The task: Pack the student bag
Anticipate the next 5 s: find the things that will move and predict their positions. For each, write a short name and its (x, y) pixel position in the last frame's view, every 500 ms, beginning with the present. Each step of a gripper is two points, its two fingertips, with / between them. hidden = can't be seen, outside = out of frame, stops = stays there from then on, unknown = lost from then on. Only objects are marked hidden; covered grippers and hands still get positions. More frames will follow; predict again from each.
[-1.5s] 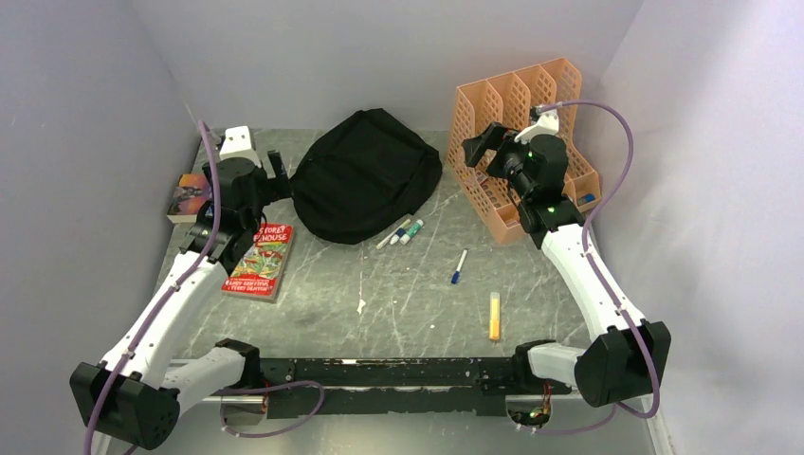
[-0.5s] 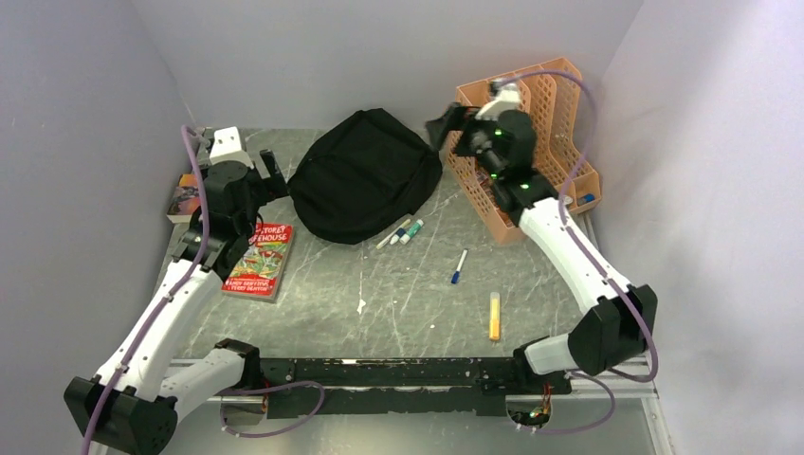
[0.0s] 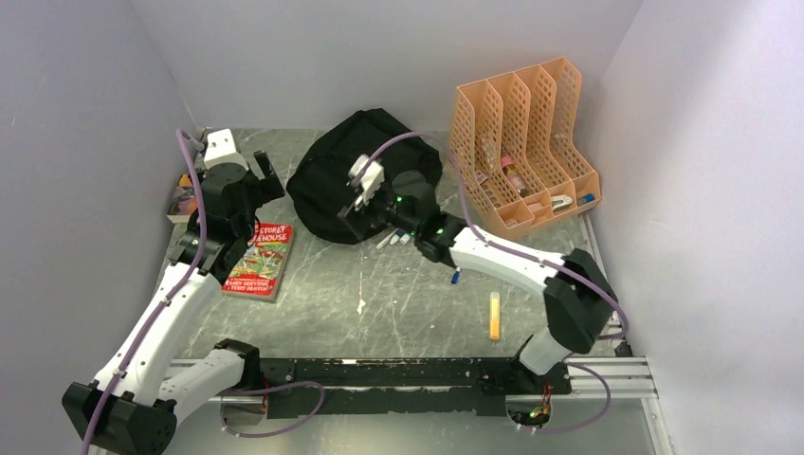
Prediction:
black backpack: (364, 175) (364, 175) (363, 175) (365, 172) (367, 167) (358, 172) (338, 189) (338, 226) (352, 243) stops
robot's left gripper: (228, 182)/(268, 171) (227, 183)/(268, 171) (227, 183)/(268, 171) (231, 183)/(271, 171) (236, 168)/(275, 154) (231, 191)/(267, 173) (195, 185)/(234, 163) (216, 219)/(254, 200) (246, 240)/(280, 225) (262, 236)/(295, 223) (252, 230)/(284, 214)
robot's right gripper: (340, 212)/(363, 181) (328, 241)/(341, 208) (327, 233)/(334, 212) (330, 214)/(331, 213) (343, 188)/(344, 187) (342, 204)/(342, 203) (306, 217)/(306, 216) (342, 268)/(341, 267) (367, 299)/(365, 281) (358, 283)/(364, 261) (312, 229)/(325, 227)

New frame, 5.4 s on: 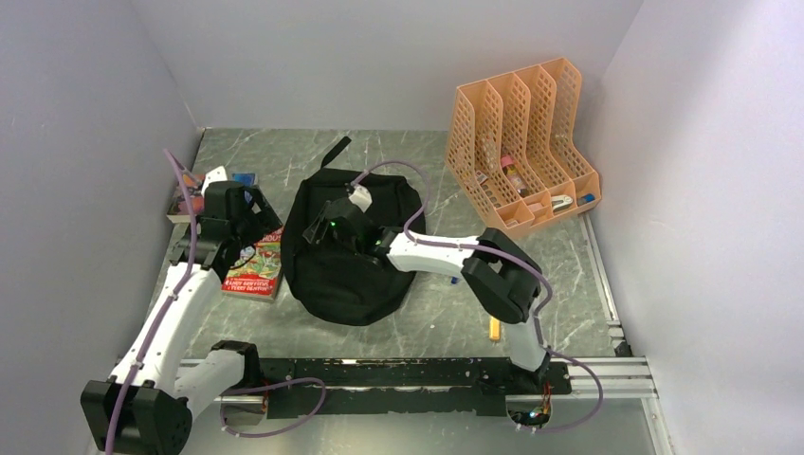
robot's left gripper: (241, 234)/(273, 217) (244, 239)/(276, 223) (245, 240)/(276, 224) (248, 243)/(281, 227) (262, 238)/(294, 223) (270, 236)/(298, 222) (289, 234)/(296, 231) (295, 223)/(295, 223) (297, 210)/(297, 210) (294, 207)/(295, 207) (274, 207)/(297, 195)
robot's right gripper: (305, 233)/(317, 237) (297, 240)/(307, 245) (298, 247)/(304, 250) (299, 248)/(300, 248) (297, 247)/(297, 247) (294, 246)/(294, 246) (292, 248)/(292, 248) (288, 262)/(288, 262) (295, 276)/(295, 276) (315, 291)/(315, 291) (313, 283)/(313, 283)

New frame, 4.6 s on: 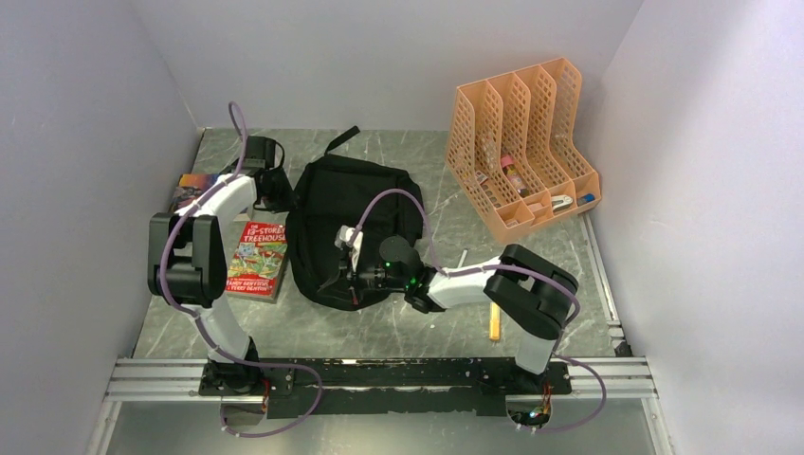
black backpack: (354, 231) (354, 232) (353, 232) (352, 230) (350, 225) (348, 220) stops
robot's left gripper: (295, 207)/(295, 207) (269, 209)/(292, 196) (276, 258)/(296, 244) (297, 257)/(298, 257) (289, 234)/(290, 234) (282, 230)/(283, 230) (276, 230)/(277, 230) (261, 222)/(284, 209) (315, 225)/(336, 226) (353, 246)/(369, 259) (361, 259)/(374, 271)
robot's right gripper: (318, 292)/(318, 292) (310, 279)/(310, 279) (311, 276)/(311, 276) (310, 277)/(310, 277) (317, 279)/(317, 279) (350, 278)/(350, 278) (382, 256)/(382, 256) (383, 241)/(383, 241) stops

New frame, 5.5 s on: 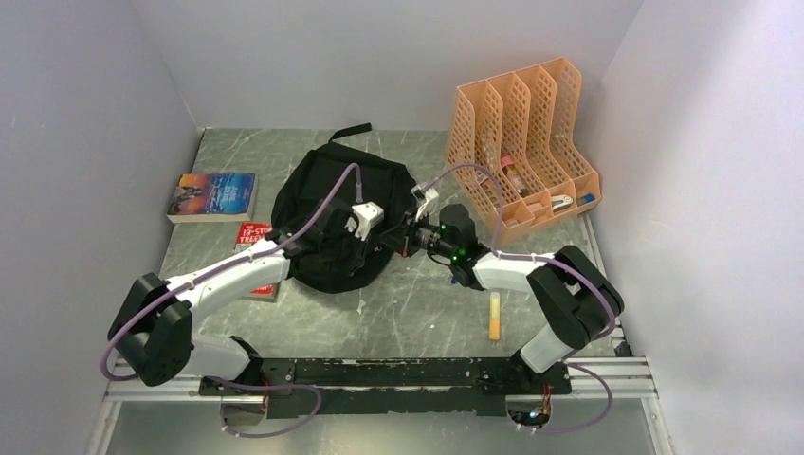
robot's left gripper: (362, 261)/(363, 262) (362, 262)/(362, 262) (362, 261)/(362, 261) (357, 258)/(361, 261) (320, 227)/(344, 231) (262, 243)/(294, 229) (259, 258)/(289, 241) (260, 258)/(289, 240) (257, 259)/(286, 241) (253, 258)/(281, 239) (251, 258)/(280, 237)
robot's right gripper: (379, 236)/(379, 236) (387, 214)/(387, 214) (392, 208)/(392, 208) (392, 207)/(394, 206) (384, 201)/(389, 197) (378, 245)/(378, 232) (379, 255)/(375, 243) (377, 257)/(373, 245) (358, 267)/(352, 255) (340, 271)/(337, 264) (329, 238)/(329, 238)

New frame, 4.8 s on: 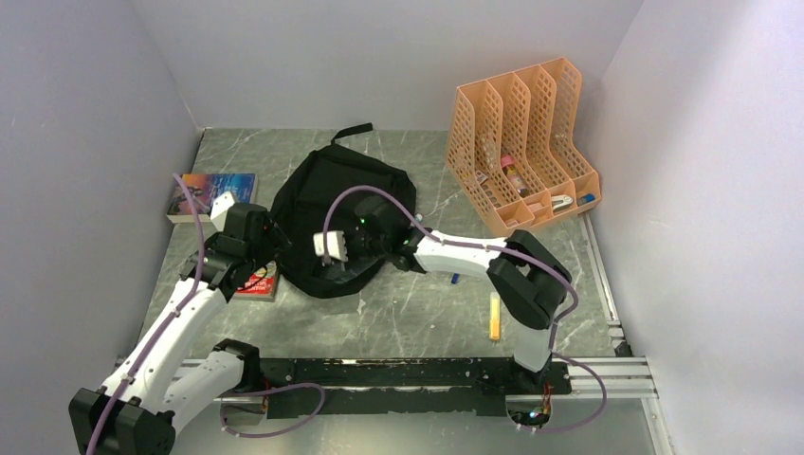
black backpack: (343, 220) (343, 220) (342, 220) (342, 220) (344, 212) (349, 199) (351, 197) (355, 198) stops
robot's left gripper: (252, 258)/(281, 238) (249, 251)/(279, 230) (262, 250)/(290, 232) (265, 270)/(292, 252) (286, 250)/(286, 250) (277, 207)/(277, 207) (283, 219)/(284, 219) (294, 219)/(303, 217) stops
robot's right gripper: (330, 252)/(330, 252) (337, 212)/(338, 212) (361, 189)/(362, 189) (364, 185)/(364, 185) (368, 178)/(368, 178) (397, 163)/(397, 163) (397, 177)/(404, 179) (408, 169)/(424, 169) (378, 162)/(397, 150) (336, 211)/(348, 179) (350, 213)/(353, 184)

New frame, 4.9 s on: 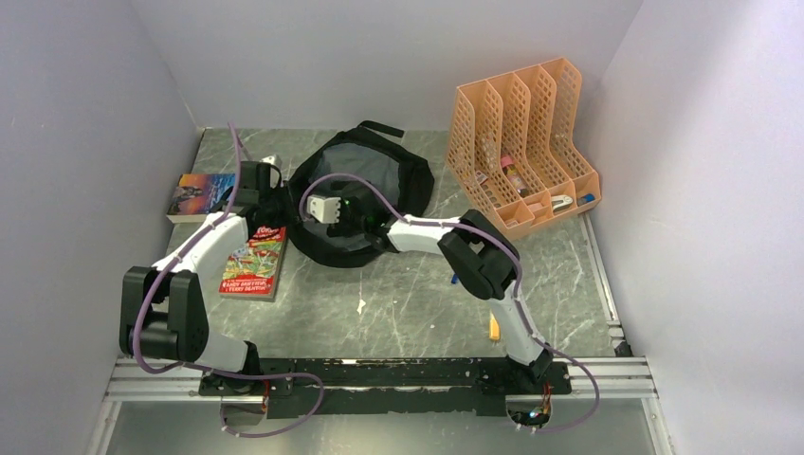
black backpack: (359, 197) (358, 197) (354, 180) (354, 173) (353, 161) (355, 163) (364, 185) stops
robot's left gripper: (293, 219)/(301, 217) (296, 217)/(297, 217) (292, 175)/(292, 175) (291, 154)/(291, 154) (303, 116)/(303, 116) (308, 153)/(308, 153) (309, 187)/(310, 187) (293, 188)/(309, 183) (235, 227)/(266, 209) (213, 243)/(243, 223) (215, 249)/(245, 232)
robot's right gripper: (348, 213)/(352, 183) (356, 193)/(357, 189) (359, 165)/(359, 164) (364, 161)/(364, 161) (360, 123)/(360, 122) (361, 145)/(361, 145) (373, 171)/(373, 171) (375, 173)/(375, 173) (372, 174)/(376, 170) (365, 150)/(378, 146) (305, 220)/(320, 223)

